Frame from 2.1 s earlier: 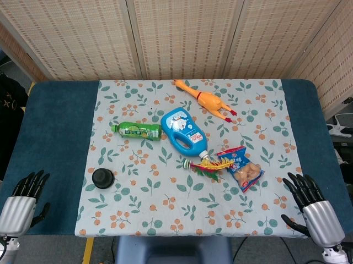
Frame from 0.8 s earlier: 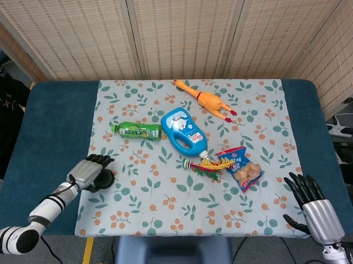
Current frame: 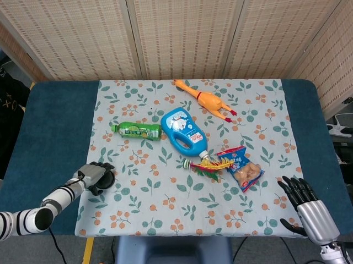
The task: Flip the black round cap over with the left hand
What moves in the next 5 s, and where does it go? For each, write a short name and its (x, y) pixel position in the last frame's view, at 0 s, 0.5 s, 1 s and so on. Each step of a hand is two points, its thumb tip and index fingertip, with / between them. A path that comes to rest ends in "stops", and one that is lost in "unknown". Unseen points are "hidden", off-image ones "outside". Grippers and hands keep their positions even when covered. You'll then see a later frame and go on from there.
black round cap (dice cup cover): (103, 178) (103, 178) (102, 179) (101, 180) (99, 179) (96, 170) (95, 163) (96, 161) (103, 174) (119, 180) (117, 185)
black round base with dice: (104, 179) (104, 179) (103, 179) (102, 181) (101, 180) (98, 171) (97, 164) (98, 162) (105, 175) (120, 182) (118, 186)
left robot hand: (101, 192)/(114, 168) (101, 191)/(116, 167) (100, 192)/(114, 170) (97, 193)/(111, 172) (95, 192)/(109, 171) (93, 183)/(105, 161) (93, 176)/(103, 153) (94, 174)/(105, 151) (101, 186)/(113, 165) (115, 193)/(130, 170) (113, 196)/(127, 175)
right robot hand: (280, 219)/(278, 182) (280, 220)/(277, 182) (280, 221)/(278, 182) (280, 221)/(278, 183) (280, 222)/(277, 184) (281, 222)/(278, 184) (281, 222)/(278, 184) (282, 222)/(279, 184) (279, 223)/(275, 185) (277, 225)/(273, 187) (276, 226)/(271, 188)

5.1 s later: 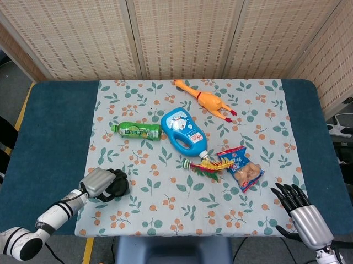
black round cap (dice cup cover): (116, 185) (113, 184) (110, 183) (111, 183) stops
black round base with dice: (118, 186) (115, 184) stops
left robot hand: (113, 197)/(127, 177) (110, 194)/(124, 175) (105, 195)/(119, 174) (108, 194)/(125, 169) (104, 193)/(120, 167) (100, 194)/(113, 167) (103, 192)/(114, 169) (104, 191)/(114, 171) (104, 191)/(114, 171) (103, 191)/(113, 172) (105, 189)/(116, 170)

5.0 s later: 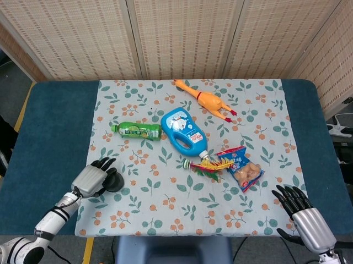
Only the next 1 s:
black round cap (dice cup cover): (113, 182) (103, 172) (80, 173)
left robot hand: (105, 189)/(116, 170) (96, 182)/(106, 161) (73, 182)/(79, 161)

